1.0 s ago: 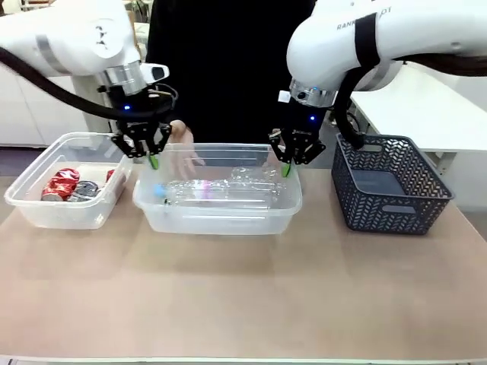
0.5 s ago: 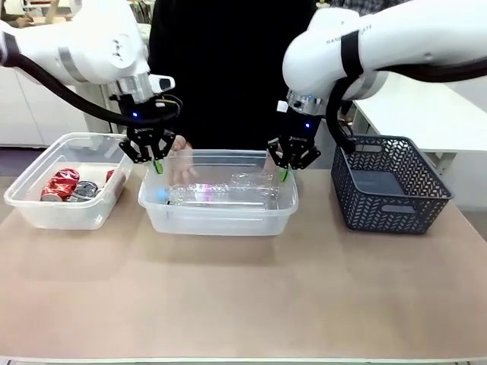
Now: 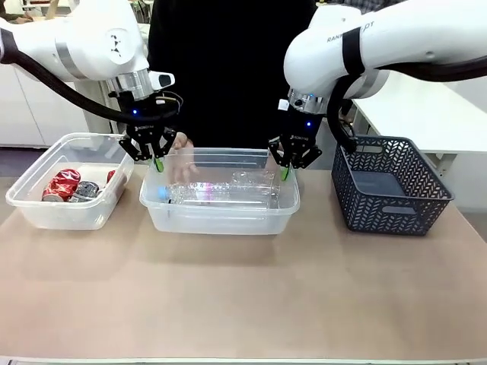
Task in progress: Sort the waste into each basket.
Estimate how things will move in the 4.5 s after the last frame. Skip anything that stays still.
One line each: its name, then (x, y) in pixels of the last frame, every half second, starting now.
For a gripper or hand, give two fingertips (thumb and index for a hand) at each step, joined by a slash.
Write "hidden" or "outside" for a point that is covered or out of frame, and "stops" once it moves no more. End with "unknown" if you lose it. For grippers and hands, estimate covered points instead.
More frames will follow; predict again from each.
clear plastic bin: (220, 191) (218, 191) (219, 187) (220, 183) (221, 179) (219, 176) (213, 153) (164, 181) stops
plastic bottle with blue cap: (217, 193) (217, 194) (218, 190) (219, 185) (220, 181) (219, 178) (203, 152) (180, 179) stops
crumpled clear plastic bottle: (255, 182) (253, 179) (254, 176) (254, 173) (254, 170) (254, 168) (222, 152) (155, 176) stops
hand on the left: (176, 148)/(199, 173) (177, 149)/(199, 170) (179, 145)/(202, 167) (181, 141)/(204, 163) (183, 137)/(207, 159) (186, 134)/(208, 158) (186, 112)/(183, 125) (190, 132)/(182, 139) outside outside
hand on the right: (277, 149)/(264, 173) (272, 149)/(263, 172) (272, 146)/(264, 169) (272, 143)/(265, 166) (272, 140)/(266, 163) (272, 139)/(265, 162) (272, 129)/(272, 174) (216, 179)/(209, 198) (264, 147)/(261, 153) (269, 162)/(268, 167)
robot's left gripper: (160, 170)/(158, 171) (174, 161)/(145, 165) (170, 140)/(139, 145) (172, 147)/(136, 152) (173, 143)/(137, 149) (166, 90)/(138, 110) (78, 67)/(86, 110) (87, 68)/(92, 110) stops
robot's right gripper: (285, 178)/(284, 178) (289, 168)/(278, 165) (312, 138)/(286, 126) (329, 144)/(298, 129) (328, 139)/(297, 125) (333, 139)/(304, 120) (408, 118)/(412, 65) (398, 122)/(398, 69) (403, 121)/(404, 68) (403, 121)/(404, 68)

